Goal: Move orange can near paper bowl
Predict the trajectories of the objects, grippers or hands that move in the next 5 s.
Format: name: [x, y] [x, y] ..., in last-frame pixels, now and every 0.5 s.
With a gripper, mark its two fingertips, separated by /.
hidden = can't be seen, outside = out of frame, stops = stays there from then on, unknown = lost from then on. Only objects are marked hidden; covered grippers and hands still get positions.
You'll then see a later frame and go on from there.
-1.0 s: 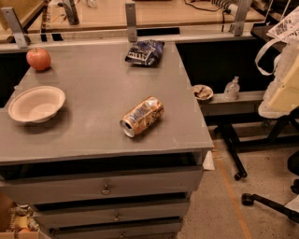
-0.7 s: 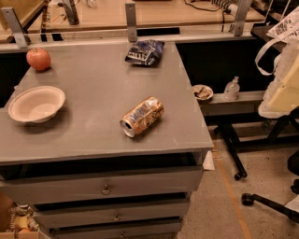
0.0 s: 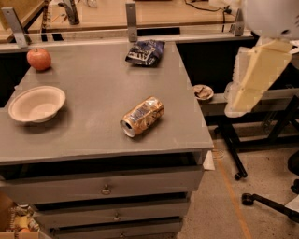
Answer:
orange can: [142, 117] [142, 117] [142, 117] [142, 117] [142, 117] [142, 117] [142, 117] [141, 117] [139, 107] [132, 85] [117, 74]
robot gripper: [231, 114]/[210, 2] [220, 116]/[194, 15] [208, 118]/[178, 28] [196, 122]/[153, 53] [185, 126]/[138, 71] [174, 129]/[128, 83] [166, 131]/[126, 94] [153, 129]/[130, 103] [147, 119]/[131, 97] [140, 97]/[124, 77] [124, 85]/[111, 67]

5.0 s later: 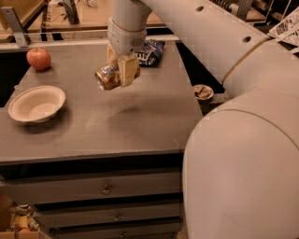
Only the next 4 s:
orange can: [117, 74] [100, 78] [89, 84] [84, 90] [84, 96] [83, 97] [82, 98] [82, 99] [85, 99]
white paper bowl: [37, 105] [37, 105] [36, 105] [36, 105] [35, 105] [33, 104] [32, 104] stops
robot gripper: [124, 85]/[111, 67] [108, 89]/[93, 71] [98, 94]/[82, 76] [93, 100]/[76, 82] [93, 106]/[76, 87] [92, 108]/[74, 88] [92, 109]/[72, 88] [94, 111]/[69, 86] [102, 114]/[62, 76]

